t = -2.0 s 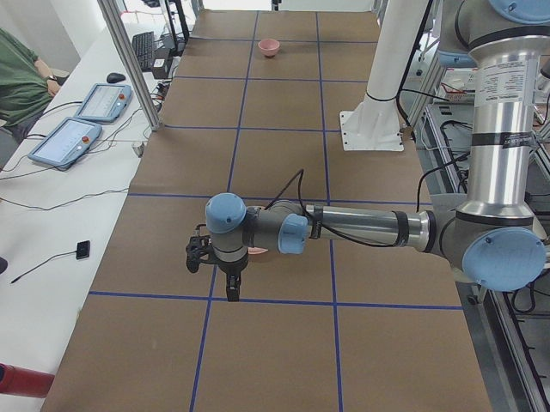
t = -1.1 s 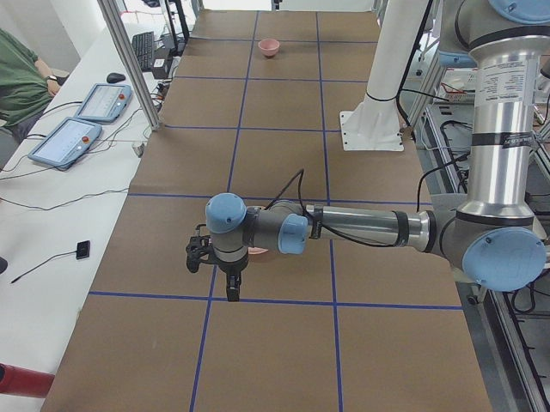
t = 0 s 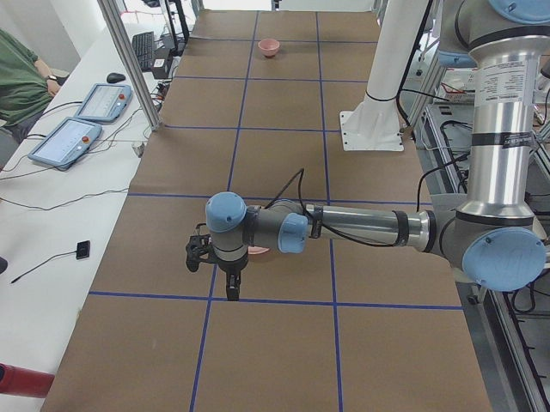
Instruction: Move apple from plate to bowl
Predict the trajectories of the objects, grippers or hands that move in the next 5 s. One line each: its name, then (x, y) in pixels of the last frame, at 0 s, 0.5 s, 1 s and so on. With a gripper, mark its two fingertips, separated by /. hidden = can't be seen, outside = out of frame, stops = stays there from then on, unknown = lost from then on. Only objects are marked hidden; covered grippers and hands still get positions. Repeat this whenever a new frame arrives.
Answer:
small pink bowl: (269, 48) (269, 48) (269, 48) (269, 48) (269, 48) (269, 48) (269, 48) (267, 48) (262, 47) (253, 44) (244, 40)
robot's left gripper: (235, 296)/(237, 266) (233, 293)/(236, 263) (231, 286)/(234, 257) (223, 274)/(228, 246) (223, 260)/(225, 233) (224, 254)/(225, 228) (223, 248)/(225, 222) (223, 243)/(226, 218) (227, 239)/(229, 214) (252, 225)/(251, 202) (259, 225)/(259, 204)
robot's right gripper: (278, 10)/(281, 3) (277, 9)/(279, 2) (275, 8)/(278, 2) (273, 13)/(274, 8) (265, 28)/(265, 23) (267, 43)/(265, 37) (268, 45)/(266, 39) (267, 46)/(266, 43) (263, 44)/(263, 44) (252, 39)/(252, 39) (243, 36)/(244, 36)

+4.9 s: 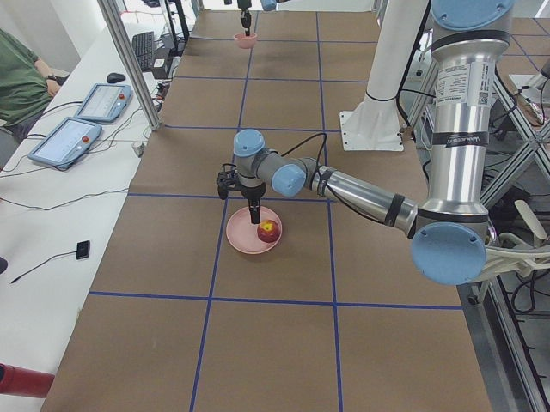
red apple: (268, 231) (268, 231) (268, 231) (268, 231) (265, 224) (261, 213) (256, 199) (244, 165) (243, 155) (242, 144) (242, 134)
small pink bowl: (246, 40) (240, 40) (237, 41) (237, 42) (236, 48) (235, 55) (235, 66) (240, 91) (245, 102) (249, 113) (253, 121)
robot's left gripper: (258, 224)/(258, 203) (259, 230)/(259, 209) (257, 241)/(257, 220) (261, 242)/(262, 222) (265, 244)/(267, 224) (268, 243)/(269, 226) (255, 213)/(255, 197) (243, 178)/(243, 164) (237, 162)/(236, 149) (238, 155)/(237, 142) (242, 143)/(241, 130)
robot's right gripper: (245, 36)/(245, 36) (241, 37)/(242, 37) (241, 38)/(241, 38) (241, 39)/(241, 39) (241, 40)/(241, 40) (241, 42)/(241, 42) (239, 59)/(239, 59) (241, 84)/(242, 84) (248, 103)/(248, 103) (254, 112)/(254, 111) (247, 110)/(250, 105)

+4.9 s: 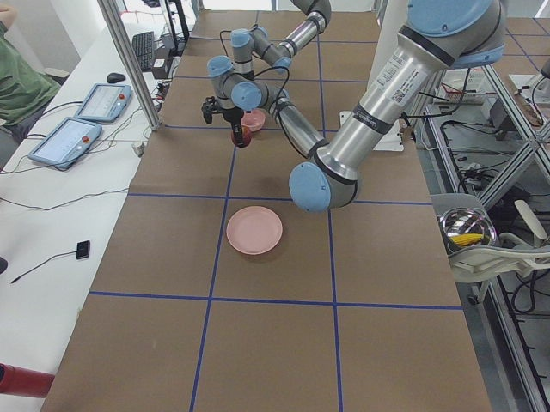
red apple: (242, 136) (245, 128) (249, 121) (252, 114) stops
robot's left gripper: (242, 148)/(240, 135) (245, 128)/(242, 116) (247, 118)/(244, 106) (254, 122)/(251, 110) (253, 122)/(250, 112) (252, 123)/(247, 111) (249, 120)/(246, 106) (243, 137)/(242, 121) (223, 186)/(226, 168) (205, 255)/(215, 230) (226, 305)/(236, 275)
robot's right gripper: (251, 113)/(253, 108) (235, 90)/(241, 84) (232, 73)/(237, 65) (231, 69)/(237, 60) (231, 68)/(237, 60) (230, 66)/(236, 58) (230, 56)/(234, 49) (234, 40)/(236, 32) (248, 24)/(248, 16) (259, 16)/(259, 9) (264, 14)/(264, 7)

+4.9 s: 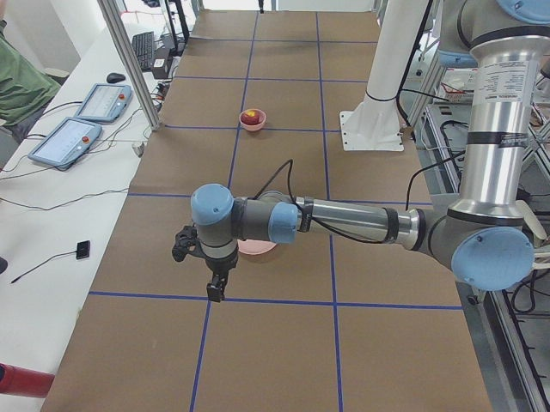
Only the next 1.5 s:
robot's left gripper: (222, 300)/(233, 270) (230, 307)/(237, 276) stops

